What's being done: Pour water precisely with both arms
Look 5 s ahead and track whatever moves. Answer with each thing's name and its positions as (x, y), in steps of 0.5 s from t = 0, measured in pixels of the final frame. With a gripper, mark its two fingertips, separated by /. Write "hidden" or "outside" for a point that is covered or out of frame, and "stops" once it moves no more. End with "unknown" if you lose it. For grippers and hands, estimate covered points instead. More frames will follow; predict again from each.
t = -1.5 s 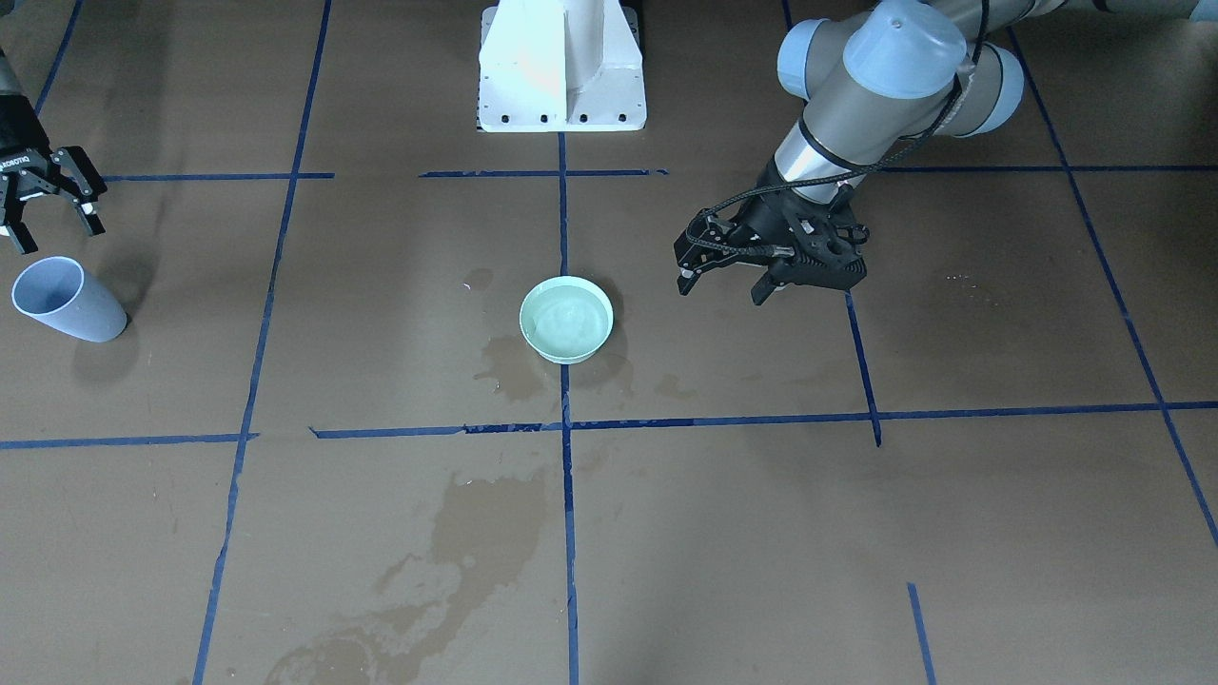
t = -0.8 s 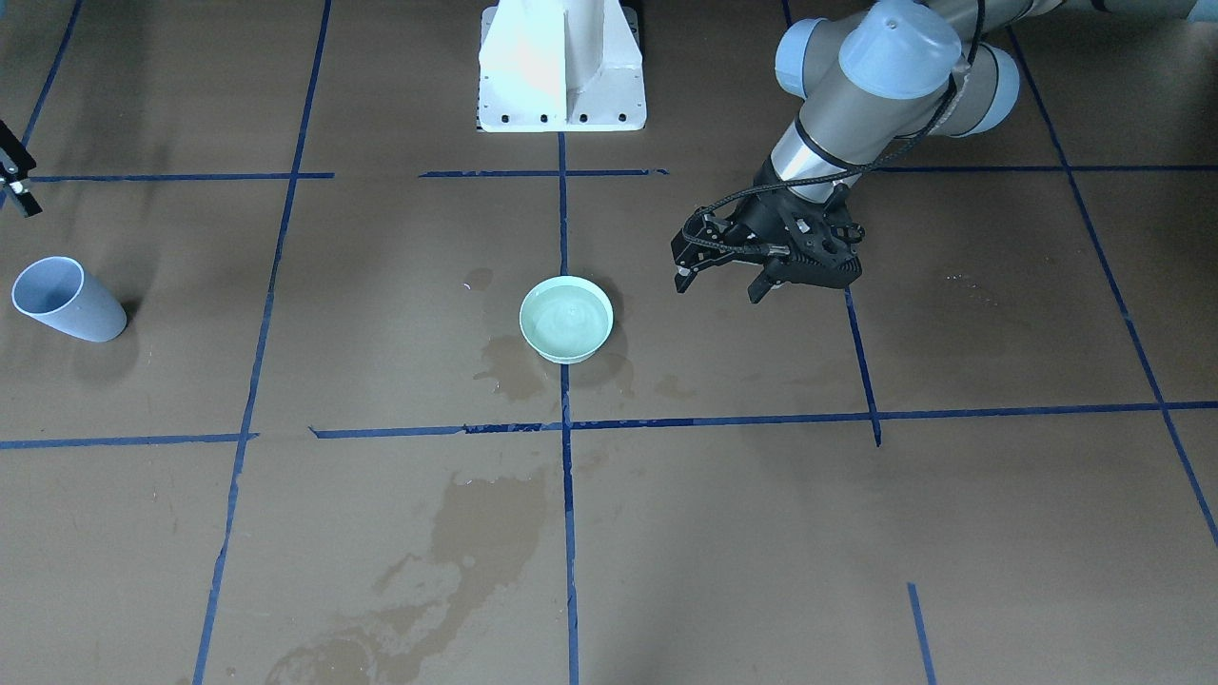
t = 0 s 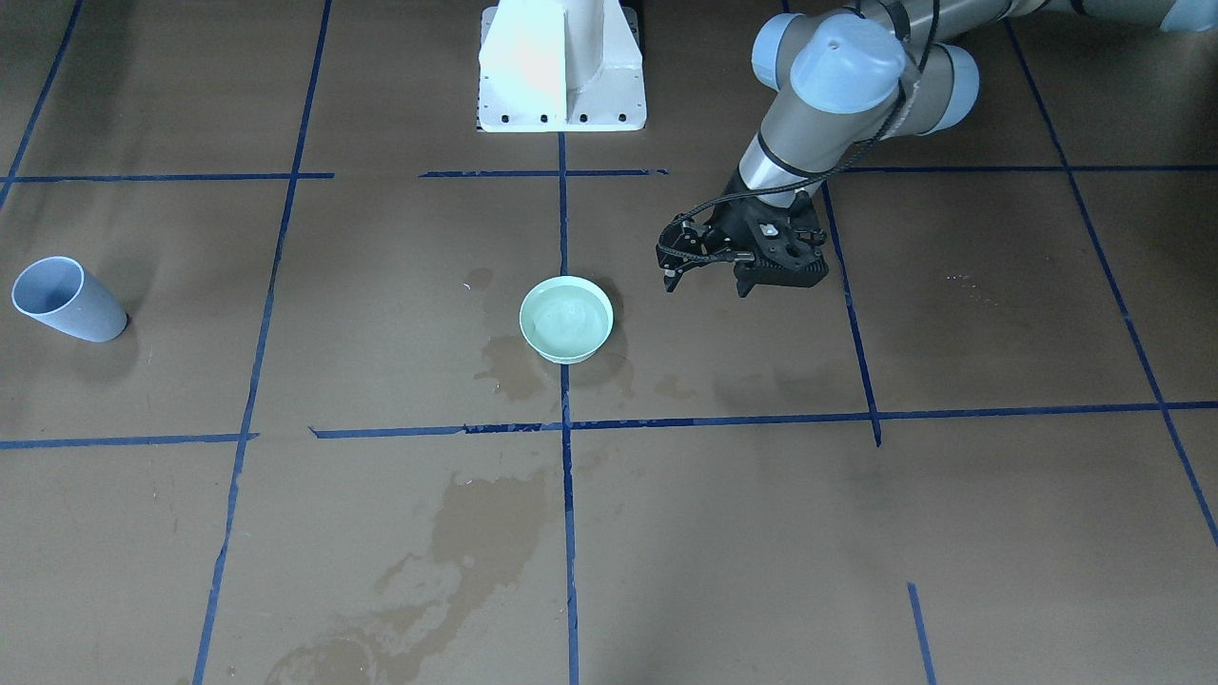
mint green bowl: (565, 320) (565, 320) (565, 320) (565, 320) (565, 320) (565, 320) (565, 319) (565, 318) (586, 319) (624, 320) (668, 322)
robot's left gripper: (729, 286)/(662, 284) (687, 280)/(622, 287) (657, 284)/(595, 298) (647, 290)/(587, 301) (639, 294)/(594, 303) (630, 298)/(599, 304) (623, 304)/(598, 308) (609, 310)/(606, 310) (619, 319)/(617, 320) (673, 317)/(671, 317) (730, 320)/(728, 320)

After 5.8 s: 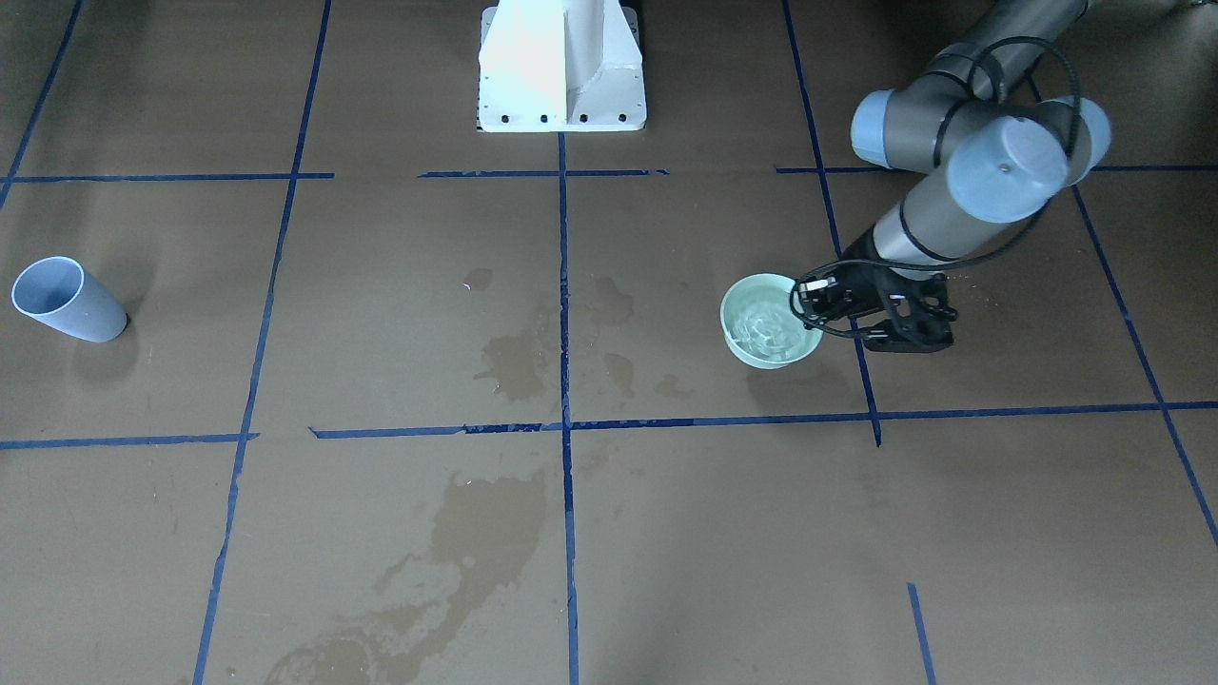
mint green bowl: (771, 322) (845, 311) (919, 301) (958, 292) (977, 284) (983, 285) (989, 286) (995, 287) stops
robot's left gripper: (822, 323)/(820, 322) (896, 320)/(894, 320) (960, 311)/(959, 311) (997, 297)/(996, 297) (1011, 291)/(1009, 291) (1018, 292)/(1016, 291) (1023, 293)/(1022, 292) (1031, 293)/(1030, 293) (1036, 294)/(1033, 294) (1071, 300)/(1029, 293) (1176, 303)/(1112, 295)

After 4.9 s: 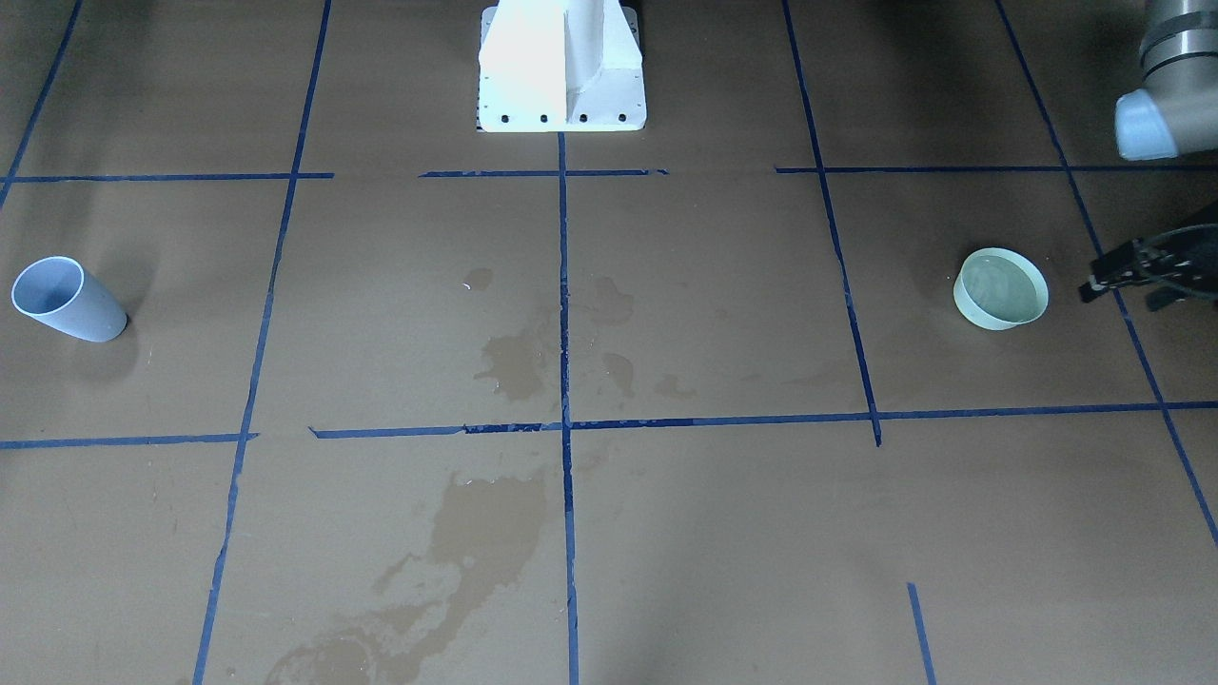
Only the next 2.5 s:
robot's left gripper: (1145, 304)/(1083, 296) outside outside outside outside outside

